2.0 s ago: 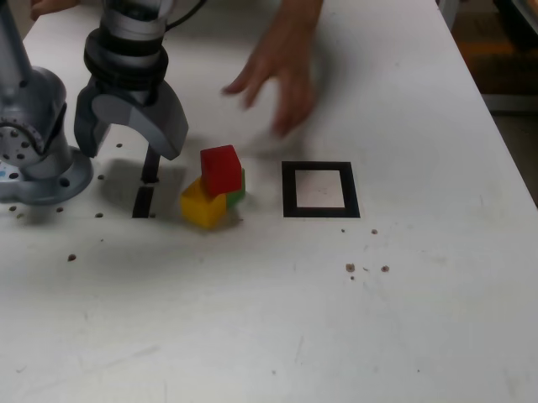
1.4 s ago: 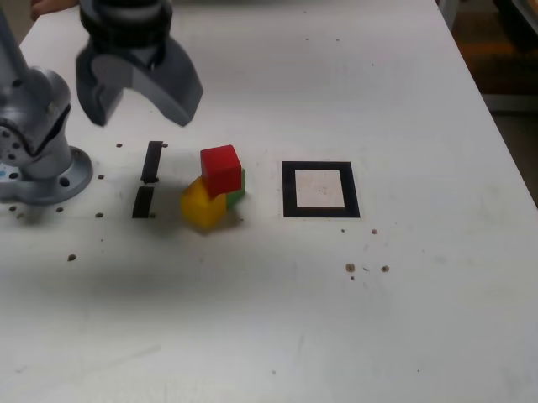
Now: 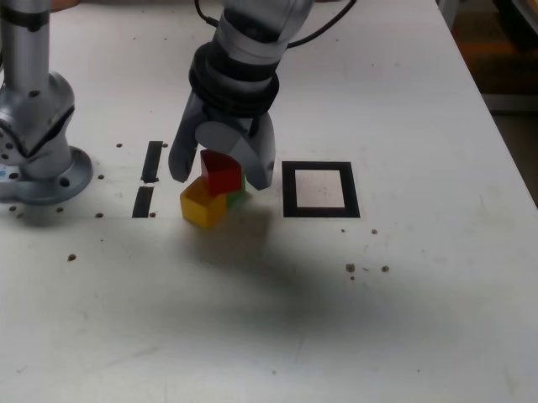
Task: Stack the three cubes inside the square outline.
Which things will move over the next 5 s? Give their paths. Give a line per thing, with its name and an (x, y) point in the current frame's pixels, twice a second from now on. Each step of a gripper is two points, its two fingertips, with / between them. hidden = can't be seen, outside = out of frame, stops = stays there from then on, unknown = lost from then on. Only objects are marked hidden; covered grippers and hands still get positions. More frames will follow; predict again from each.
red cube: (221, 170) (224, 169) (234, 162) (235, 162) (235, 162) (235, 162) (233, 162) (240, 160) (295, 157) (327, 162) (322, 175)
gripper: (251, 191)/(191, 169) (228, 182)/(203, 175) (243, 150)/(228, 147) (305, 148)/(285, 144) (282, 135)/(202, 117) (286, 172)/(210, 154) (239, 175)/(206, 166) (226, 164)/(216, 161) (302, 136)/(291, 134) (320, 172)/(311, 170) (313, 184)/(303, 181)

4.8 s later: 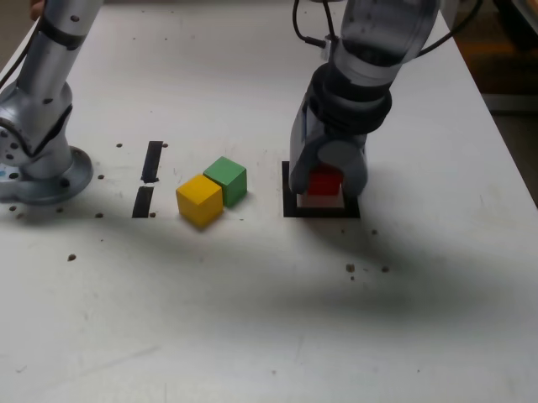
yellow cube: (199, 201) (199, 201) (199, 201) (199, 201) hidden hidden hidden hidden (172, 128) (269, 112) (303, 128)
gripper: (319, 183)/(309, 181) (325, 190)/(302, 186) (361, 197)/(294, 182) (259, 174)/(188, 139) (199, 226)/(141, 183) (202, 231)/(152, 191) (202, 219)/(168, 195) (192, 210)/(177, 201) (173, 153)/(156, 145) (287, 129)/(267, 126) (301, 151)/(283, 148)

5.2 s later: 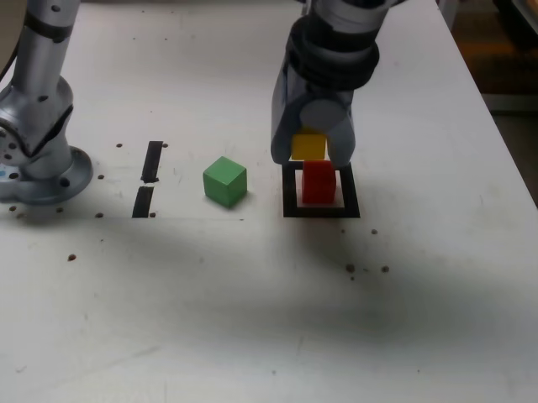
yellow cube: (308, 138) (319, 157) (322, 161) (327, 161) stops
green cube: (225, 182) (225, 182) (225, 182) (225, 182) (225, 182) (225, 182) (222, 182) (207, 164) (230, 133) (283, 101) (327, 83)
gripper: (309, 154)/(292, 151) (318, 174)/(301, 171) (355, 186)/(302, 174) (360, 182)/(287, 163) (250, 139)/(176, 104) (254, 196)/(193, 165) (238, 203)/(205, 186) (200, 183)/(194, 180) (194, 121)/(187, 117) (271, 84)/(270, 84) (317, 97)/(316, 97)

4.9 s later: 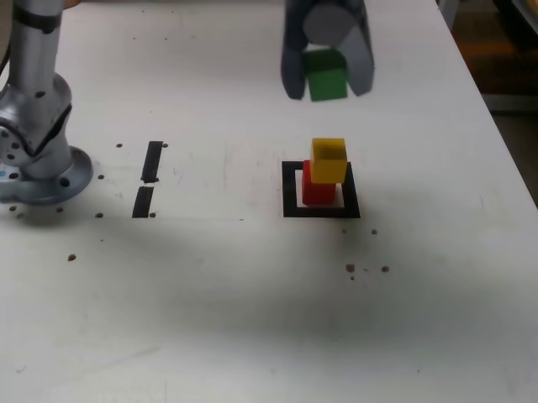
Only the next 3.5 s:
green cube: (325, 75) (332, 114) (333, 125) (332, 132) (335, 136) stops
gripper: (316, 87)/(315, 86) (317, 124)/(314, 123) (324, 136)/(313, 134) (352, 152)/(312, 141) (380, 159)/(305, 139) (305, 106)/(225, 85) (205, 121)/(127, 96) (192, 159)/(117, 136)

